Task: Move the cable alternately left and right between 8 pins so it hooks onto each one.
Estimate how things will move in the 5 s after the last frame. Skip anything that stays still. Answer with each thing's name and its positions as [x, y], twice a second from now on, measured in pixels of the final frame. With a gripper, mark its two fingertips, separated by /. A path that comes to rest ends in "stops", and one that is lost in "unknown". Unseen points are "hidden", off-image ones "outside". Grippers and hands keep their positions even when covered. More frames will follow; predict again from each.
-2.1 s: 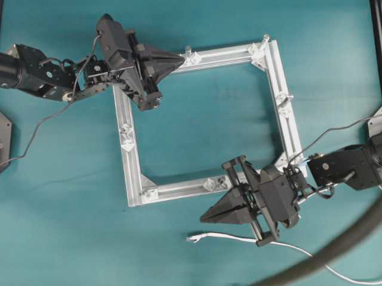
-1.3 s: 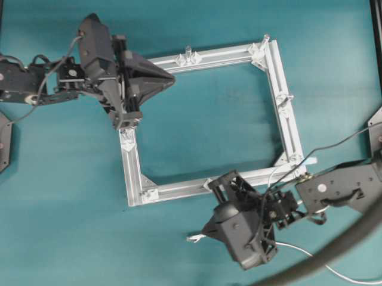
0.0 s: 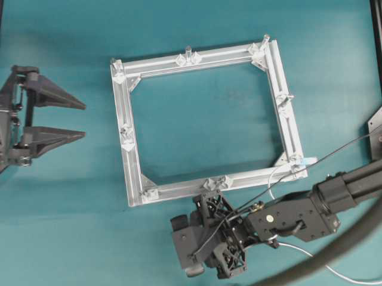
white cable: [316, 224] [316, 224] [320, 223] [331, 222] [325, 215] [311, 206] [306, 204] [301, 206] [287, 204] [278, 201] [272, 199]
robot's left gripper: [82, 96]/[79, 138] [61, 97]/[57, 139] [52, 98]/[48, 140] [48, 99]/[43, 140] [41, 101]/[37, 141] [40, 106]/[34, 147] [42, 123]/[32, 162] stops
robot's right gripper: [198, 252]/[190, 227] [196, 248]/[191, 230] [201, 233]/[199, 225] [229, 225]/[230, 215] [225, 176]/[231, 169] [200, 143]/[205, 136] [177, 150]/[180, 141] [173, 201]/[172, 192] [147, 228]/[146, 218] [112, 241]/[112, 231] [101, 200]/[106, 192]

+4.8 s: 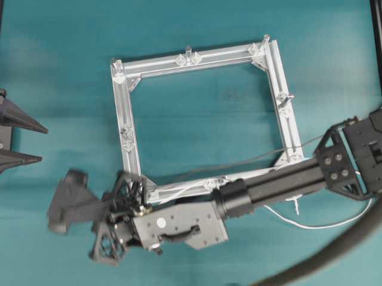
white cable: [273, 200] [270, 199] [264, 192] [256, 185] [243, 180] [236, 176] [229, 174] [222, 172] [215, 170] [212, 166] [207, 160]
robot's right gripper: [100, 218]/[103, 209] [116, 182]/[122, 175] [140, 152]/[147, 147] [150, 119]/[157, 114] [129, 95]/[135, 89] [106, 88]/[110, 81] [92, 60]/[96, 53] [88, 37]/[94, 30] [100, 34]/[105, 28] [120, 38]/[126, 32] [137, 72]/[142, 65]

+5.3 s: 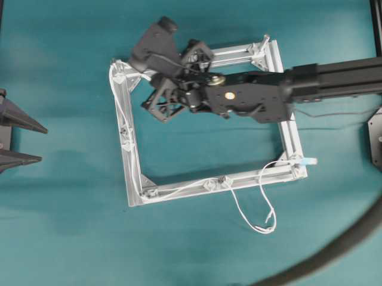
white cable: [204, 156] [196, 146] [188, 136] [186, 129] [188, 126] [190, 124] [192, 124] stops
robot's right gripper: [152, 77]/[158, 71] [189, 87]/[195, 80] [234, 77]/[240, 71] [258, 46]/[264, 39] [274, 21]/[280, 14] [273, 23]/[279, 16] [270, 39]/[276, 33] [272, 56]/[279, 50] [270, 64]/[277, 58] [265, 74]/[271, 69] [259, 82]/[280, 64]

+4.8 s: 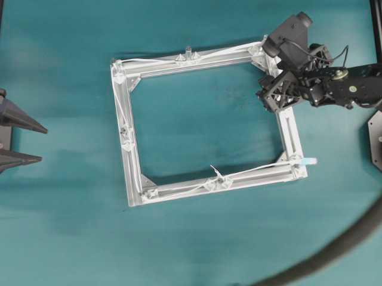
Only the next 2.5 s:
robot's right gripper: [258, 83]/[279, 64] [258, 78]/[280, 59] [263, 75]/[281, 52] [297, 75]/[310, 44] [324, 93]/[331, 57] [333, 107]/[337, 71]

